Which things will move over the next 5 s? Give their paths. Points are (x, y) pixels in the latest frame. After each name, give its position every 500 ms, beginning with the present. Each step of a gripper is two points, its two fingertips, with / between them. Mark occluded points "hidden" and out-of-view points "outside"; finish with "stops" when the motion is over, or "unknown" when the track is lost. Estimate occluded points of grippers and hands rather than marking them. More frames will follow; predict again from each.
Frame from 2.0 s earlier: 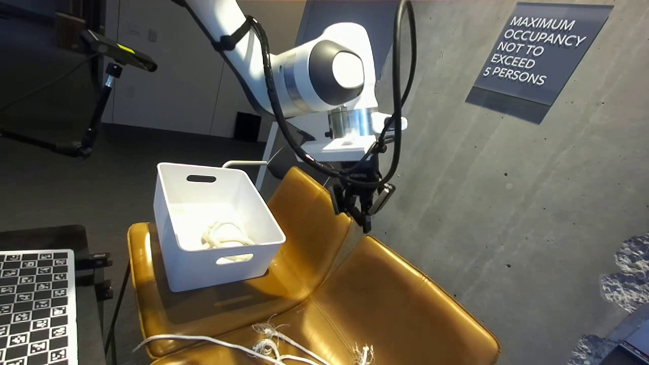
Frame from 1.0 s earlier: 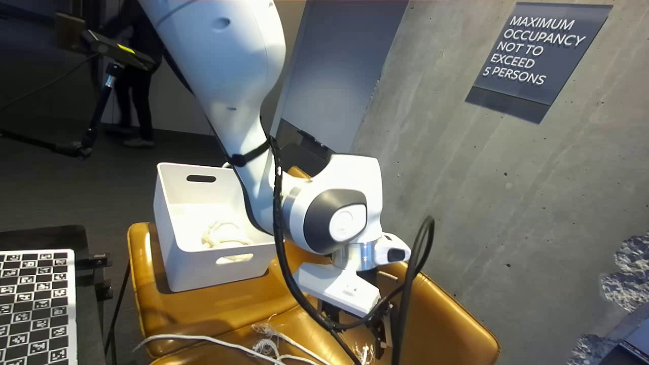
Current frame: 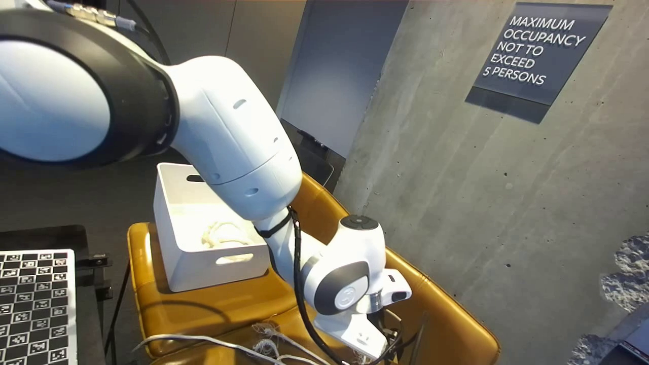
short white rope: (361, 358) hidden hidden hidden (328, 353) (314, 308) (301, 264) (251, 194) (193, 130) (149, 107) (151, 117)
gripper: (387, 364)/(352, 346) outside/(347, 354) outside outside (375, 351)/(374, 350) (357, 302)/(356, 301) (331, 240)/(330, 240) (281, 172)/(280, 172) (214, 110)/(213, 110) (141, 70)/(140, 69) (176, 101)/(175, 100)

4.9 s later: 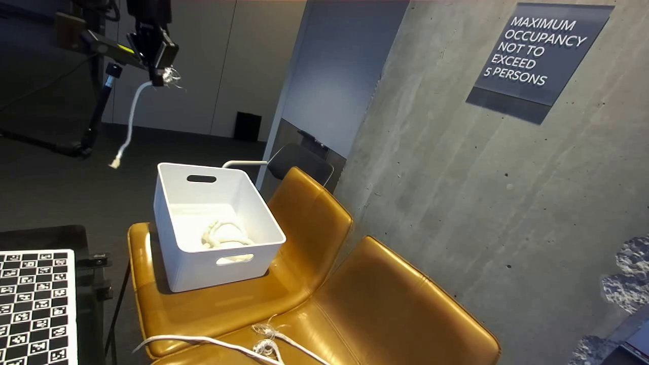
short white rope: (135, 104) (196, 150) (215, 178) (217, 235) (217, 235) (217, 235) hidden hidden (217, 235) stops
gripper: (159, 86)/(158, 86) (221, 130)/(220, 130) (238, 155)/(237, 154) (243, 166)/(229, 159) (235, 203)/(211, 188) (220, 249)/(195, 225) (232, 283)/(203, 252) (290, 312)/(251, 279) (338, 349)/(293, 320) outside outside

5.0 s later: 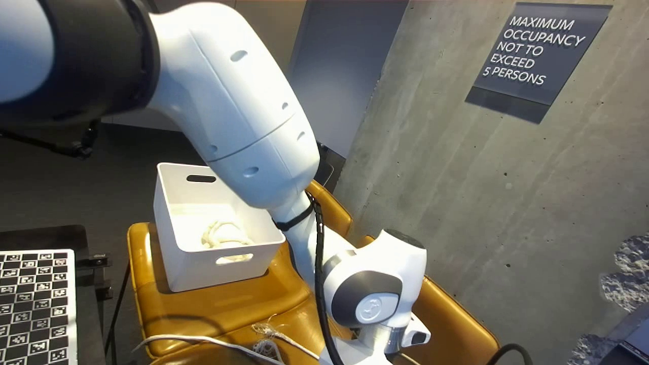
white rope with frayed ends: (291, 346) (291, 346) (291, 346) (294, 348) (295, 349) (301, 318) (311, 269) (297, 204) (244, 144) (204, 147) (188, 198)
gripper: outside outside outside outside outside (351, 351)/(346, 349) (358, 256)/(353, 255) (326, 164)/(321, 163) (256, 91)/(252, 91) (233, 97)/(230, 96) (232, 114)/(224, 112)

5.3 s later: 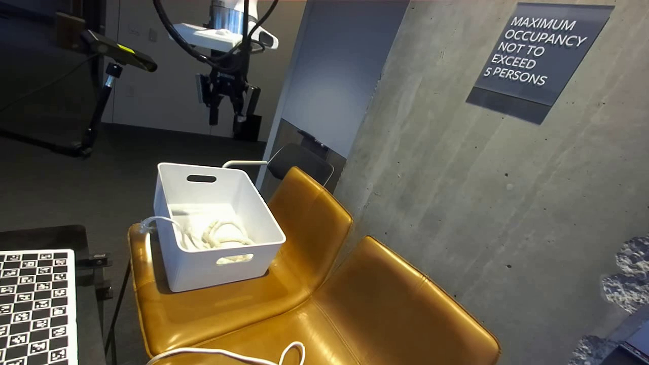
long white rope: (239, 356) (239, 356) (239, 356) (239, 356) (239, 356) (239, 356) (239, 356) (235, 358) (229, 352) (243, 277) (257, 201)
gripper: (237, 131)/(216, 126) (247, 207)/(209, 189) (261, 313)/(218, 281) outside/(228, 337) outside/(251, 364) outside outside outside outside (302, 268)/(297, 267) (297, 153)/(293, 153)

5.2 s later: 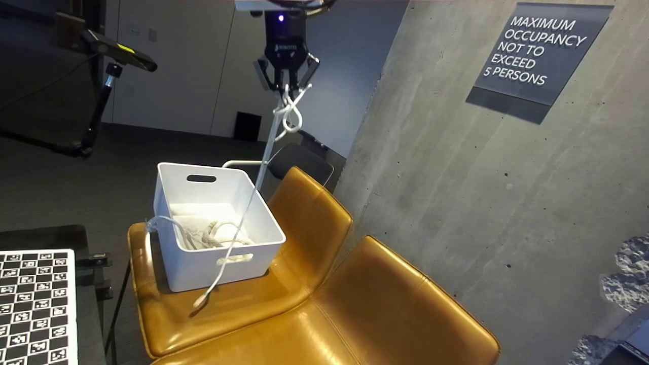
long white rope: (263, 171) (270, 78) (246, 73) (264, 110) (239, 153) (210, 236) stops
gripper: (293, 109)/(288, 109) (283, 15)/(279, 15) (285, 11)/(281, 11) (280, 60)/(276, 60) (273, 90)/(265, 89) (270, 101)/(242, 97) (235, 131)/(196, 122) (200, 178)/(157, 168) (188, 214)/(145, 215) (177, 219)/(139, 231) (175, 224)/(152, 235)

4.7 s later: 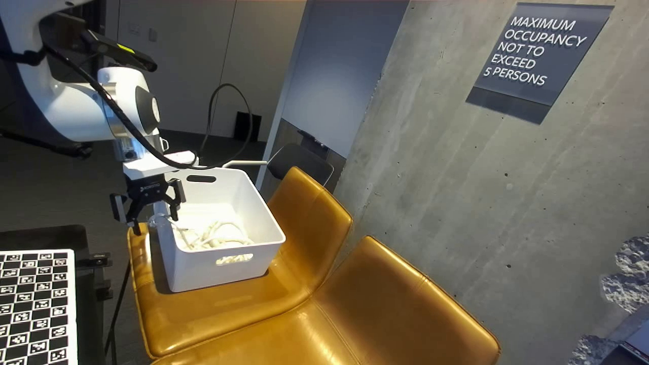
white rope with frayed ends: (178, 231) (177, 232) (177, 232) (177, 232) (179, 232) (180, 231) (186, 227) (201, 221) (212, 223) (214, 236) (214, 236)
gripper: (175, 221)/(141, 234) (175, 224)/(153, 235) (182, 216)/(150, 232) (189, 207)/(158, 223) (181, 216)/(168, 223) (176, 219)/(172, 221) (179, 216)/(176, 218) (194, 202)/(191, 203) (216, 189)/(213, 191) (239, 180)/(223, 187) (227, 179)/(188, 182)

